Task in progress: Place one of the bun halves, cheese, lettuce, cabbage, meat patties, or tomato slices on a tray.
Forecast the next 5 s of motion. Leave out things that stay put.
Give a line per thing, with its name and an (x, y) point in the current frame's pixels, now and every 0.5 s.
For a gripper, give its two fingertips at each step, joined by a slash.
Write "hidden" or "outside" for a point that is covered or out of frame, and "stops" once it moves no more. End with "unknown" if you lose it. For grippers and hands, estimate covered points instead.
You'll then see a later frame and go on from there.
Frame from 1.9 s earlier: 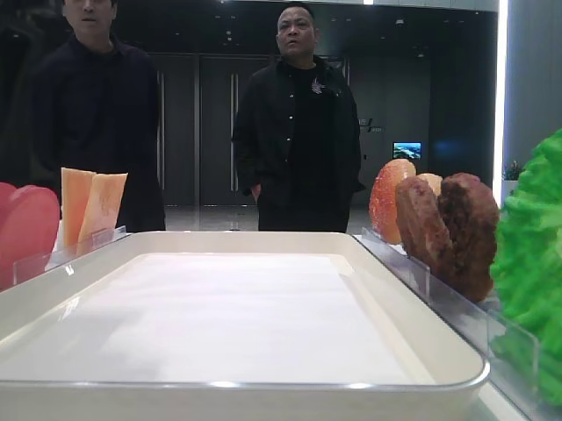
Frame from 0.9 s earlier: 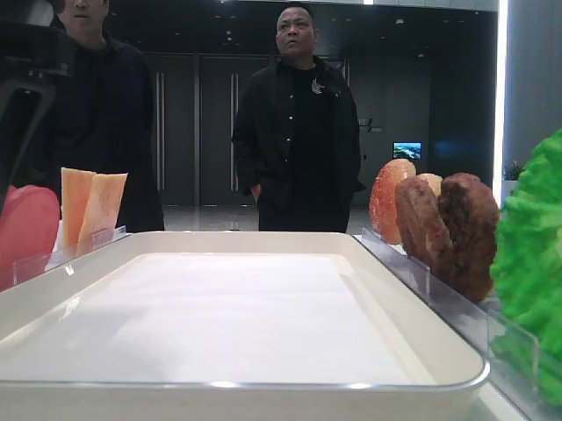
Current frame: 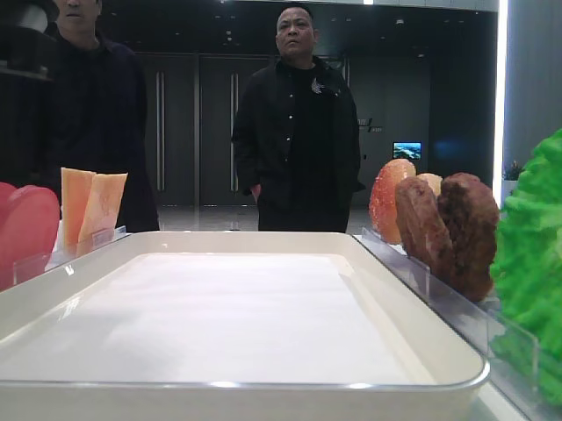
bun half with pale cut face: hidden hidden hidden (0, 145) (79, 112) (169, 161) (214, 217) (232, 257) (237, 269) (233, 274) (220, 282)
black robot gripper: outside outside outside outside (42, 74)/(90, 59) (121, 132)/(162, 112) (166, 190)/(202, 169) (184, 231)/(219, 209) (187, 244)/(224, 224) (175, 258)/(219, 231) (140, 260)/(209, 220)

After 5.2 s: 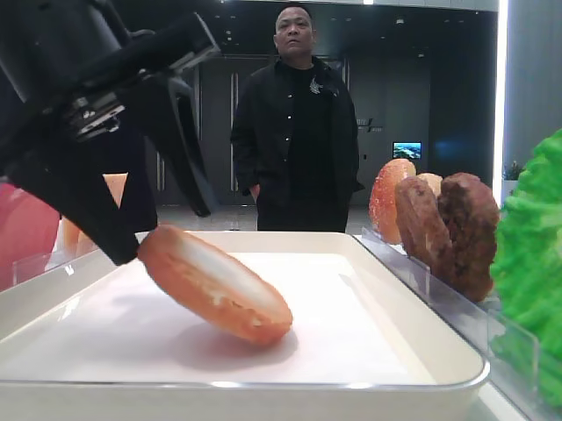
bun half with pale cut face: (215, 285) (195, 330) stops
black robot gripper: (126, 260)/(205, 214) (51, 225)/(147, 185) outside outside outside outside outside outside outside outside outside

